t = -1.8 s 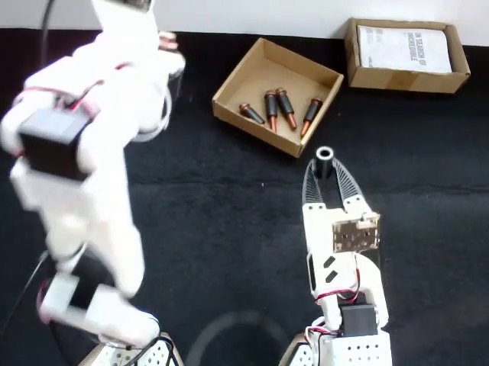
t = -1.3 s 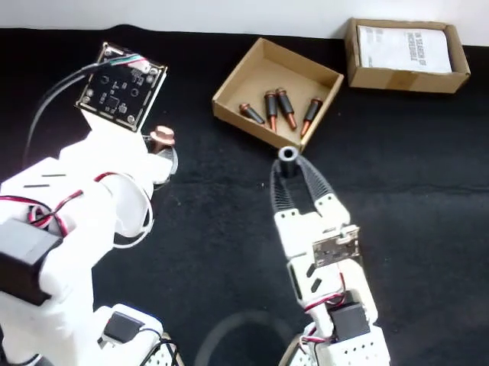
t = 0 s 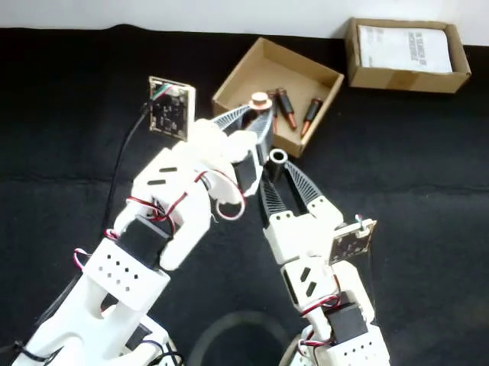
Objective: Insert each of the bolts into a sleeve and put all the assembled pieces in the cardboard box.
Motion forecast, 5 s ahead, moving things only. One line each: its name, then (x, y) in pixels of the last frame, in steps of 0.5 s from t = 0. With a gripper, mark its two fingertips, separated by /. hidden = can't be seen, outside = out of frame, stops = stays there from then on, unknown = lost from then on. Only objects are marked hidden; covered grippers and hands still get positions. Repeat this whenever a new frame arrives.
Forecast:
copper bolt: (257, 111) (260, 90) (286, 108) (280, 101) (278, 98) (281, 114) (282, 134) (277, 153) (286, 159) (290, 145) (287, 102)
black sleeve: (276, 165) (276, 165) (276, 165) (276, 165) (276, 165) (276, 165) (276, 165) (276, 165) (285, 165) (289, 148) (286, 105)
left gripper: (251, 107)/(270, 111) (252, 84)/(273, 88) (279, 101)/(298, 109) (273, 94)/(293, 102) (270, 91)/(291, 98) (274, 106)/(293, 114) (276, 124)/(295, 134) (270, 141)/(289, 151) (264, 129)/(284, 141) (238, 128)/(255, 140) (180, 145)/(190, 150)
right gripper: (264, 167)/(287, 162) (264, 167)/(287, 162) (264, 167)/(287, 162) (264, 167)/(287, 162) (264, 167)/(287, 162) (264, 167)/(286, 162) (264, 167)/(287, 162) (264, 167)/(287, 162) (273, 165)/(296, 161) (277, 147)/(300, 143) (273, 103)/(297, 99)

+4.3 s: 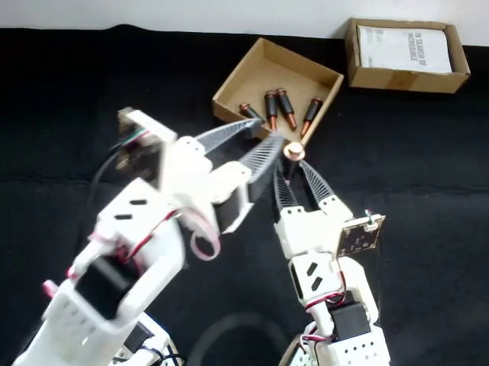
copper bolt: (291, 162) (288, 119) (286, 76) (283, 65) (294, 68) (297, 97) (296, 106) stops
black sleeve: (290, 165) (287, 122) (284, 80) (282, 64) (294, 65) (297, 91) (297, 99) stops
left gripper: (261, 121)/(280, 136) (203, 138)/(216, 146) (146, 155)/(151, 156) (140, 176)/(144, 176) (145, 191)/(149, 192) (146, 194)/(150, 194) (146, 194)/(150, 194) (146, 194)/(150, 194) (146, 194)/(150, 195) (146, 194)/(150, 195) (128, 226)/(132, 226)
right gripper: (278, 164)/(301, 160) (275, 121)/(298, 117) (271, 77)/(295, 73) (270, 67)/(292, 64) (284, 71)/(303, 68) (287, 95)/(305, 94) (294, 92)/(319, 91) (315, 68)/(350, 66) (343, 78)/(387, 76) (356, 167)/(404, 168) (334, 210)/(361, 210)

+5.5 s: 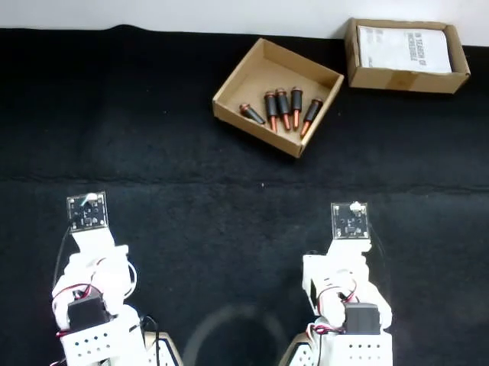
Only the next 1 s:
left gripper: (109, 258)/(114, 258) (119, 263)/(123, 263) (126, 267)/(131, 267)

